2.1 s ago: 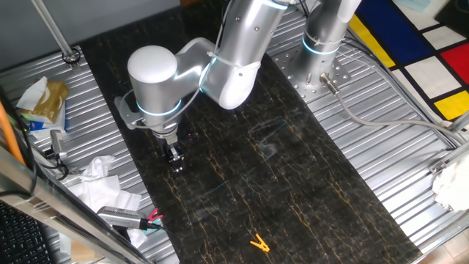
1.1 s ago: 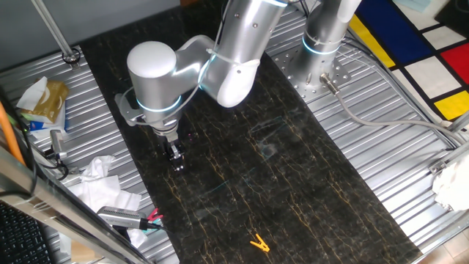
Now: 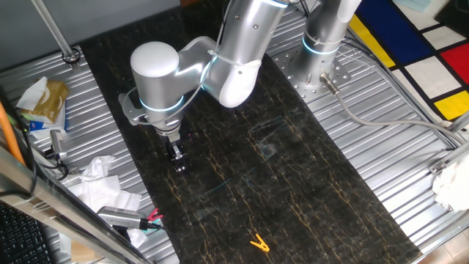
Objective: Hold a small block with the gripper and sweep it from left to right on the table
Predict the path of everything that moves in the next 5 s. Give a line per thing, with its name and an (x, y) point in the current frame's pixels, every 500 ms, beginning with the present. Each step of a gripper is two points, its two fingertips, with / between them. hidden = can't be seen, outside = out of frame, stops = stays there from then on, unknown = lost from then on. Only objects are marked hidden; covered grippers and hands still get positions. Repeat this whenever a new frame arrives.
small wooden block: (178, 157) (179, 158) (180, 160) (181, 163) (182, 165) stops
gripper: (178, 169)/(170, 155) (180, 171)/(172, 157) (182, 176)/(174, 161) (182, 180)/(175, 165) (183, 185)/(176, 170) (183, 185)/(176, 170) (181, 179)/(173, 164) (182, 175)/(174, 160) (182, 176)/(175, 162) (185, 178)/(178, 164) (185, 179)/(179, 164)

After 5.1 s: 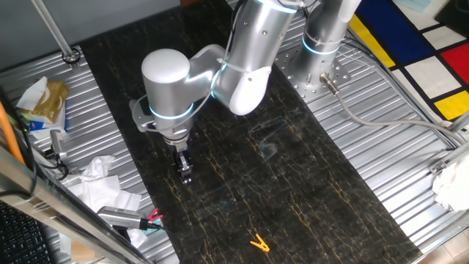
gripper: (185, 181)/(179, 167) (186, 184)/(180, 169) (186, 188)/(180, 173) (186, 196)/(180, 180) (186, 199)/(180, 183) (186, 199)/(180, 183) (186, 199)/(180, 183) (186, 195)/(180, 179) (188, 188)/(182, 173) stops

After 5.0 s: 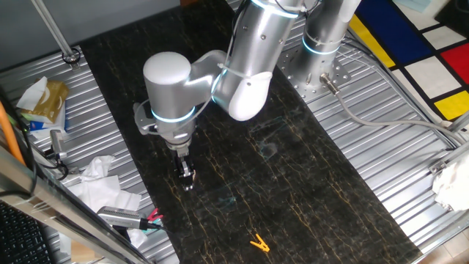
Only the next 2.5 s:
gripper: (188, 189)/(182, 174) (188, 192)/(182, 176) (187, 197)/(182, 181) (186, 198)/(181, 183) stops

